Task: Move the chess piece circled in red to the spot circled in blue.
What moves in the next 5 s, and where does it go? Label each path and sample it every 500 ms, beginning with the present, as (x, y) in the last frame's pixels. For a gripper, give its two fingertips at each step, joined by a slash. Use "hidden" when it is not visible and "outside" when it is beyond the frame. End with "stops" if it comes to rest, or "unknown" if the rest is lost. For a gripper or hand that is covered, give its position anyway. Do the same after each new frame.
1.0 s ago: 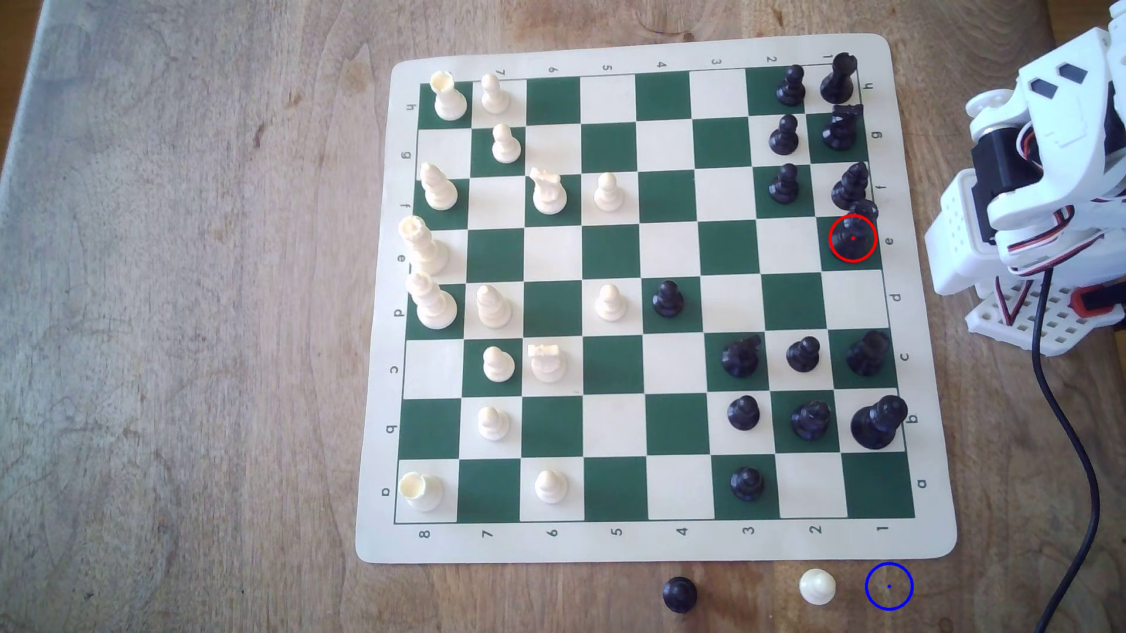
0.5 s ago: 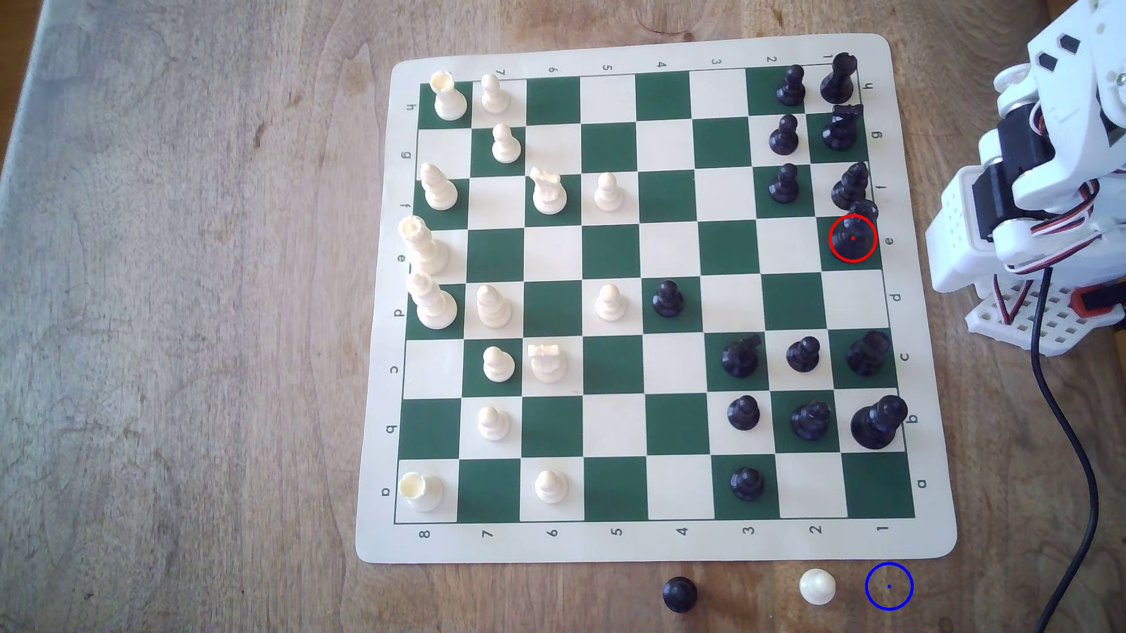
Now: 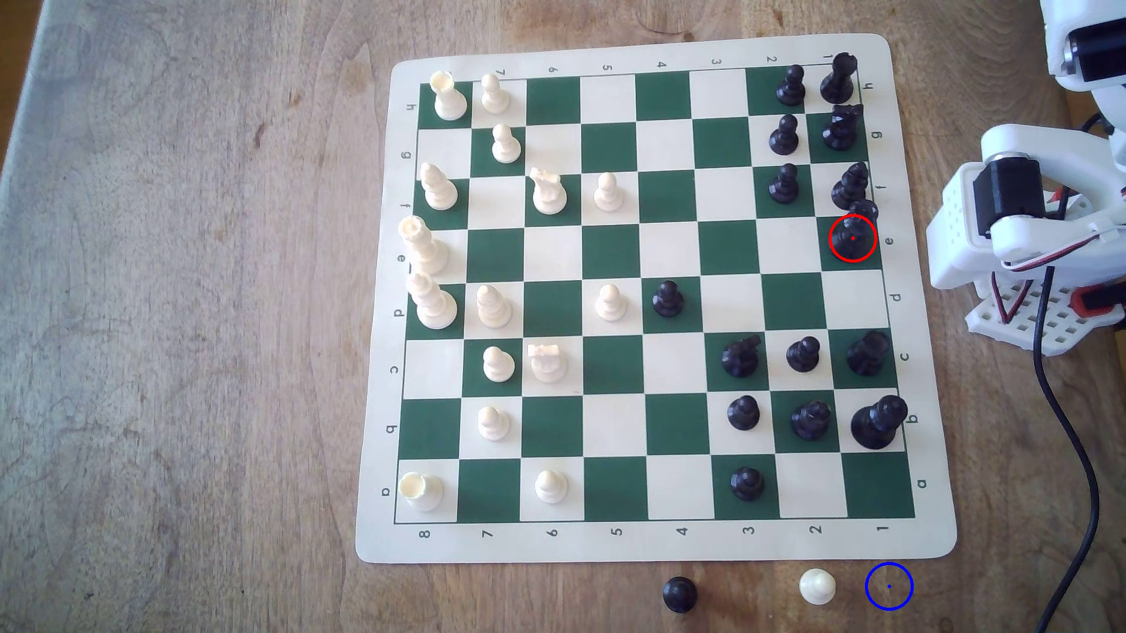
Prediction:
black chess king: (855, 232) (855, 232) (855, 232) (855, 232) (855, 232) (855, 232) (855, 232) (855, 232) (855, 232) (831, 243) hidden
gripper: outside outside (789, 122)/(791, 94) (845, 171)/(854, 137) (874, 208)/(882, 179) (872, 211)/(879, 188) (857, 221)/(863, 196) (847, 225)/(853, 204) (850, 226)/(854, 212) (852, 243)/(853, 228) (823, 272)/(819, 255)

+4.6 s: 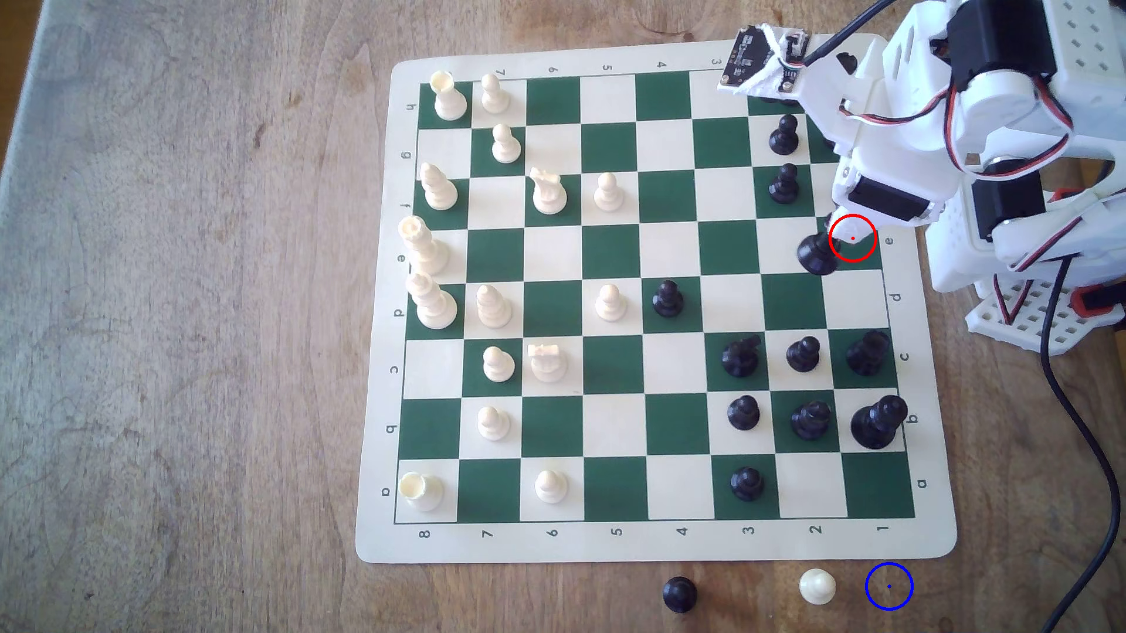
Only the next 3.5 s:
black chess king: (825, 246) hidden hidden hidden hidden (903, 535) (899, 545) (896, 556)
gripper: (847, 235)/(848, 220) (836, 297)/(830, 280) (924, 403)/(910, 388) (923, 487)/(908, 475) (918, 542)/(902, 530) (921, 587)/(906, 576) (915, 593)/(899, 582) (911, 597)/(896, 587)

